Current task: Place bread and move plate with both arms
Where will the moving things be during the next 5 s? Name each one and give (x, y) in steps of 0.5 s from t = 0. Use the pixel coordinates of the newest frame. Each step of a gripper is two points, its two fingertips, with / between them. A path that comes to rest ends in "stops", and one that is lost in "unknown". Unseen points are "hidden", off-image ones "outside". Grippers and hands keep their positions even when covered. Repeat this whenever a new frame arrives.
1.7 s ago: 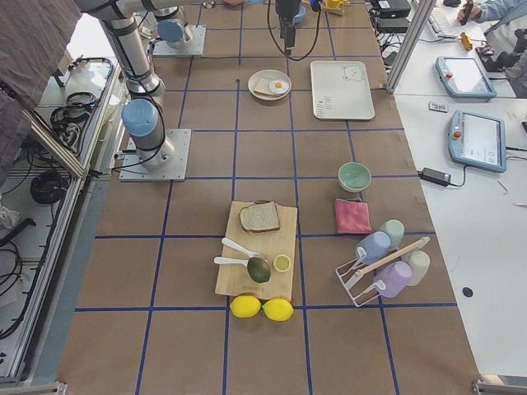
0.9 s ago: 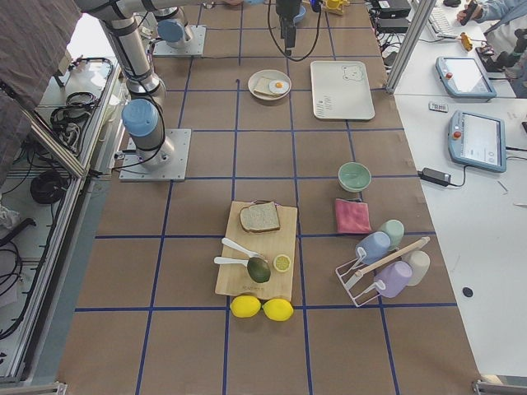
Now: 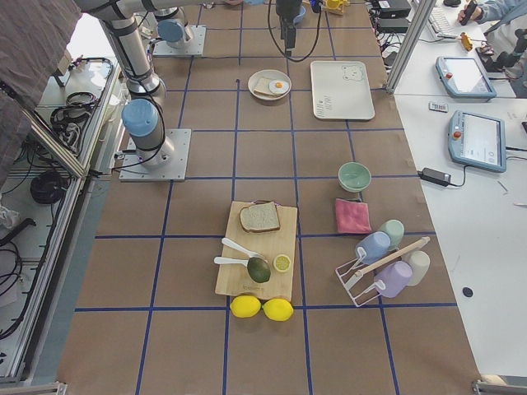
dark green avocado: (259, 269) (259, 269) (259, 269) (259, 269) (259, 269) (259, 269) (259, 269) (257, 270) (255, 274) (252, 277) (250, 279)
robot's right gripper: (284, 40)/(288, 55) (284, 40)/(288, 56) (284, 40)/(288, 56) (284, 42)/(288, 58) (281, 70)/(284, 86) (279, 136)/(282, 155) (264, 186)/(268, 206) (257, 198)/(262, 215) (257, 204)/(260, 214) (256, 209)/(257, 212) (256, 211)/(256, 212)

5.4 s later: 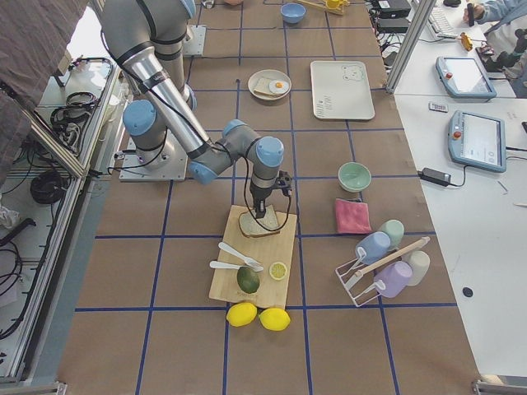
brown-crusted bread slice: (259, 222) (259, 222) (259, 222) (259, 223) (260, 220) (266, 211) (272, 202) (274, 159) (277, 116) (279, 80) (275, 80)
robot's right gripper: (256, 210)/(256, 211) (257, 209)/(258, 213) (258, 210)/(259, 213) (258, 211)/(259, 213) (258, 211)/(258, 213) (262, 206)/(262, 207) (270, 188)/(270, 189) (288, 155)/(288, 156) (288, 96)/(288, 97) (278, 69)/(278, 69) (274, 69)/(274, 70)

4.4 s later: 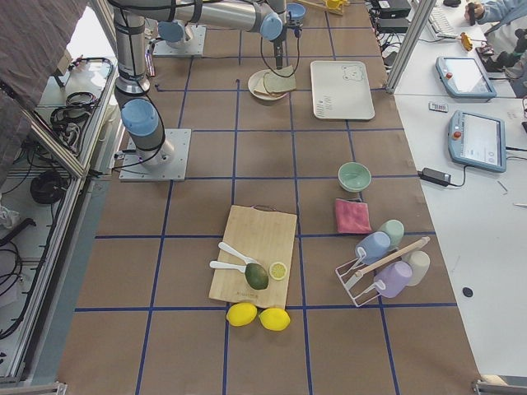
round cream plate: (269, 85) (269, 85) (269, 85) (269, 85) (269, 85) (269, 85) (269, 85) (269, 85) (270, 85) (272, 84) (279, 78)
pale bread slice: (268, 86) (268, 86) (268, 86) (268, 86) (268, 86) (268, 86) (268, 86) (268, 86) (269, 86) (271, 86) (279, 80)
robot's left gripper: outside outside outside outside outside (280, 20)/(281, 28) (279, 46)/(279, 54) (276, 62)/(276, 69) (273, 70)/(273, 76) (273, 73)/(273, 74) (279, 67)/(279, 67)
robot's right gripper: (279, 70)/(279, 70) (274, 69)/(274, 69) (273, 66)/(273, 68) (291, 51)/(290, 62) (297, 46)/(301, 61) (290, 42)/(300, 57) (293, 48)/(300, 64) (286, 44)/(291, 60) (284, 41)/(286, 57) stops

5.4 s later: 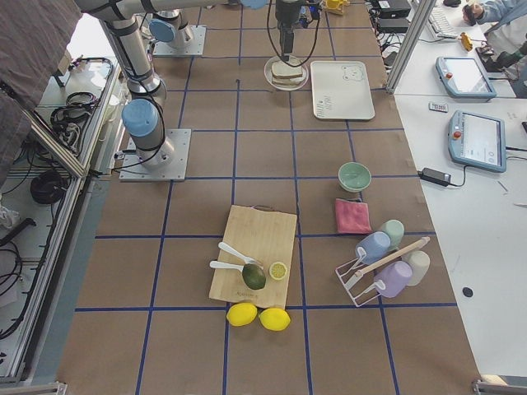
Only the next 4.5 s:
brown-crusted bread slice: (287, 69) (308, 60) (328, 66) (335, 74) (337, 83) (338, 88) stops
round cream plate: (286, 73) (307, 64) (327, 70) (334, 78) (336, 86) (337, 91) stops
pale bread slice: (285, 75) (307, 66) (326, 72) (333, 79) (335, 88) (336, 93) stops
robot's left gripper: (284, 60)/(284, 60) (305, 50)/(305, 51) (325, 56)/(326, 57) (334, 68)/(334, 68) (335, 73)/(335, 73) (334, 63)/(336, 67) (327, 32)/(329, 38) (308, 2)/(311, 10) outside/(287, 0) outside

